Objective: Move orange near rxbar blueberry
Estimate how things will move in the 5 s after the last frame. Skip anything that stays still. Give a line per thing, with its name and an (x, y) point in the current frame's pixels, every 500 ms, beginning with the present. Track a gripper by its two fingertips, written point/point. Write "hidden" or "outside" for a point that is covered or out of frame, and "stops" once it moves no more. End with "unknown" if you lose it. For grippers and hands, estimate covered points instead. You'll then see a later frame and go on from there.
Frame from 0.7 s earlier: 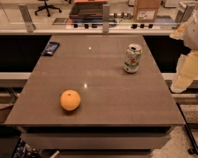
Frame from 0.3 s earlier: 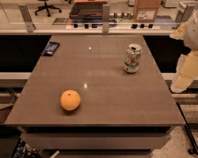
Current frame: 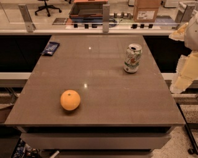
orange: (70, 100) (70, 100) (70, 100) (70, 100) (70, 100) (70, 100) (70, 100) (70, 99) (70, 97) (69, 97) (68, 94)
robot gripper: (169, 37)/(172, 91) (154, 49)/(158, 102) (135, 60)/(137, 113) (121, 64)/(119, 114) (107, 68)/(100, 115) (93, 71)/(83, 117) (82, 75)/(71, 116) (73, 82)/(64, 111) (69, 86)/(63, 107) (67, 87)/(62, 106) (66, 85)/(60, 102)

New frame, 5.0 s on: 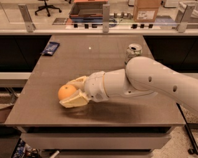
orange: (68, 94) (61, 85) (56, 77) (55, 70) (58, 65) (58, 62) (53, 55) (47, 52) (51, 50) (57, 49) (57, 49)
robot gripper: (66, 85)/(60, 102) (60, 76)/(53, 92) (57, 70)/(47, 83) (57, 63)/(46, 75) (61, 59)/(49, 70) (61, 56)/(49, 66) (55, 48)/(43, 59) (49, 46)/(38, 56) (53, 44)/(43, 54) (59, 44)/(48, 53) (58, 44)/(48, 53)

